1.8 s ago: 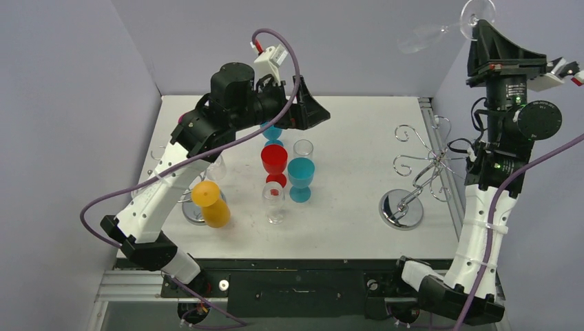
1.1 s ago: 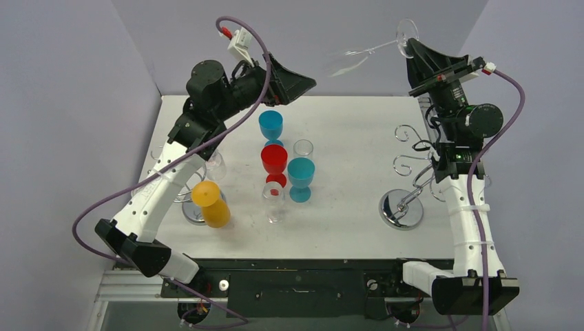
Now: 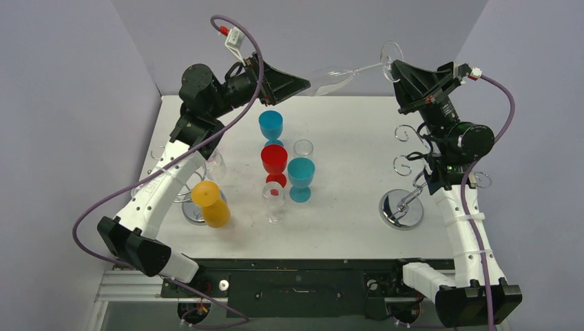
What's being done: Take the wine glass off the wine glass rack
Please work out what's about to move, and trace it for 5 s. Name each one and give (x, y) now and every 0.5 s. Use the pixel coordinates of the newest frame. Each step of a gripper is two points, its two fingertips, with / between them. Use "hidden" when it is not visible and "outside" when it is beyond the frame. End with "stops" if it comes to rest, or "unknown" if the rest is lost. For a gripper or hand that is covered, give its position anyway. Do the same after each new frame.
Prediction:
clear champagne flute: (349, 77) (351, 77) (353, 80) (352, 83) (346, 81) (341, 83) (338, 85) (322, 124) (318, 181) (316, 199) (316, 206)
robot's left gripper: (302, 82)/(309, 82) (310, 83)/(310, 81) (318, 86)/(315, 85) (323, 88)/(320, 88) (317, 85)/(317, 85) (312, 79)/(312, 79) (313, 83)/(314, 83) (308, 120)/(310, 120) (314, 180)/(316, 181) (319, 203)/(320, 204) (323, 205)/(325, 207)
robot's right gripper: (394, 63)/(394, 63) (398, 67)/(398, 67) (403, 72)/(403, 72) (408, 78)/(408, 78) (406, 68)/(404, 70) (393, 83)/(391, 87) (400, 84)/(399, 94) (424, 81)/(431, 97) (421, 68)/(431, 85) (425, 75)/(437, 92) (424, 87)/(437, 104)

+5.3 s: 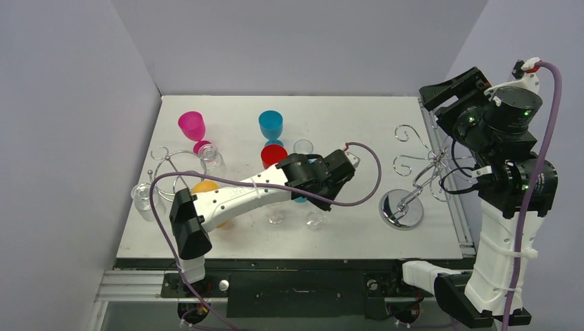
robot's left gripper: (325, 204)/(326, 205) (323, 203)/(328, 206) (324, 196)/(334, 203) (322, 188)/(336, 197) (269, 151)/(292, 158) (185, 149)/(215, 148) (156, 162)/(188, 159) (160, 166)/(191, 164) (163, 164)/(194, 162) stops
robot's right gripper: (424, 89)/(436, 106) (425, 92)/(438, 109) (425, 95)/(437, 112) (422, 100)/(435, 116) (389, 106)/(402, 120) (298, 133)/(315, 140) (226, 178)/(243, 182) (209, 195)/(221, 199) (209, 200)/(218, 204) (209, 196)/(215, 199) (209, 197)/(213, 199)

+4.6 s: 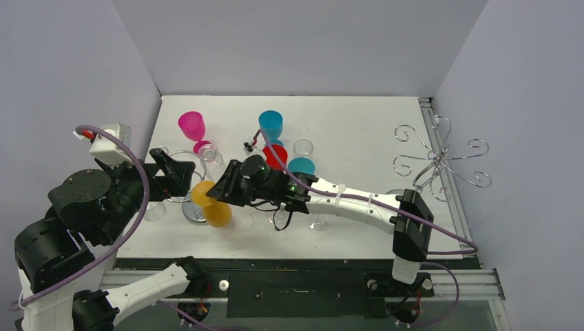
orange plastic goblet: (212, 204) (207, 204) (211, 203) (216, 205) (217, 208) (219, 209) (227, 203) (250, 166) (288, 99) (308, 78) (305, 75)
robot's left gripper: (163, 162)/(195, 161) (163, 162)/(195, 160) (165, 162)/(197, 161) (168, 161)/(200, 160) (170, 161)/(202, 160) (173, 161)/(204, 160) (182, 157)/(213, 157) (189, 130)/(221, 129) (225, 91)/(253, 89) (267, 99)/(277, 93) (276, 83)/(273, 82)
robot's right gripper: (209, 195)/(215, 198) (209, 198)/(212, 200) (210, 196)/(211, 197) (211, 197)/(211, 197) (208, 199)/(208, 199) (211, 202)/(211, 202) (220, 201)/(220, 201) (246, 174)/(246, 174) (306, 86)/(306, 86) (336, 68)/(336, 68) (346, 67)/(346, 67)

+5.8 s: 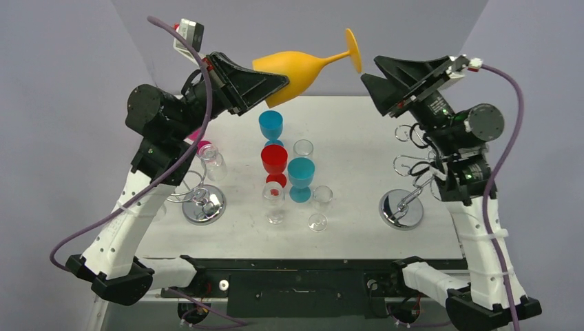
orange plastic goblet: (301, 70) (316, 93) (320, 116) (327, 134) (336, 152) (338, 161) (338, 164) stops
robot's left gripper: (287, 77)/(287, 77) (310, 92)/(310, 92) (331, 126)/(331, 126) (336, 139)/(336, 139) (343, 160)/(343, 160) (343, 168)/(343, 168) (342, 171)/(344, 171) (341, 168)/(347, 171) (343, 159)/(351, 163) (330, 133)/(342, 138) (233, 130)/(251, 130)
robot's right gripper: (376, 60)/(364, 74) (420, 90)/(427, 106) (424, 102)/(435, 117) (422, 108)/(434, 123) (430, 115)/(442, 130) (427, 117)/(440, 132) (427, 119)/(439, 134) (426, 120)/(439, 134) (426, 120)/(438, 134) (418, 117)/(431, 132) (356, 109)/(371, 119)

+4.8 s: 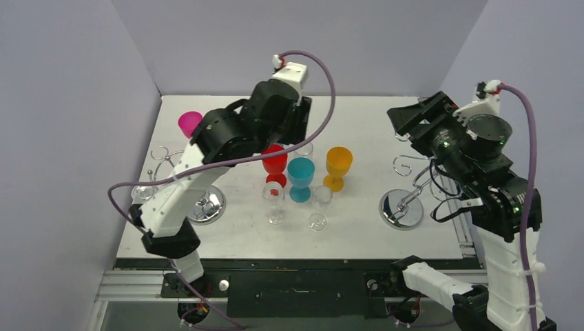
robot's left gripper: (288, 123)/(304, 128) (169, 159)/(187, 154) (139, 187)/(164, 174) (133, 197)/(159, 178) (128, 202)/(148, 180) (131, 204)/(144, 187) (136, 203)/(145, 189) (137, 197)/(142, 188) (135, 196)/(138, 189) stops
robot's right gripper: (390, 110)/(403, 123) (326, 113)/(341, 122) (309, 122)/(325, 129) (306, 133)/(322, 139) (307, 135)/(323, 140) (308, 145)/(324, 148) (306, 151)/(322, 153) stops

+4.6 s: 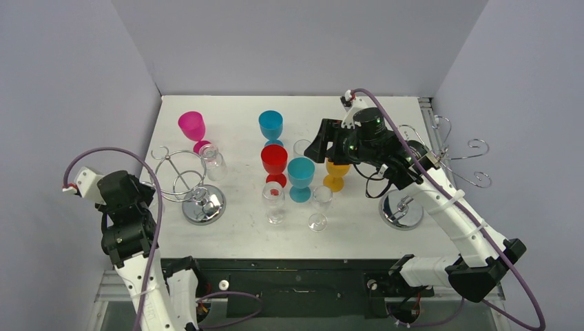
clear wine glass: (145, 202) (144, 202) (143, 202) (142, 204) (141, 205) (139, 205) (133, 205) (134, 198) (144, 195) (155, 193) (168, 190)
robot's left gripper: (135, 195)/(139, 187) (135, 192)/(136, 190) (135, 191)/(135, 189) (131, 193)/(132, 192) (130, 194)/(130, 194) (128, 193)/(128, 193) (121, 193)/(121, 192) (122, 184)/(122, 184) (134, 180)/(134, 180) (144, 177)/(144, 177) (158, 174)/(158, 174)
robot's right gripper: (306, 153)/(322, 155) (306, 153)/(322, 155) (306, 153)/(322, 155) (306, 153)/(322, 155) (306, 154)/(322, 155) (303, 155)/(318, 156) (292, 158)/(307, 159) (251, 152)/(263, 155) (214, 153)/(222, 159) (188, 171)/(193, 179) (180, 174)/(183, 182)

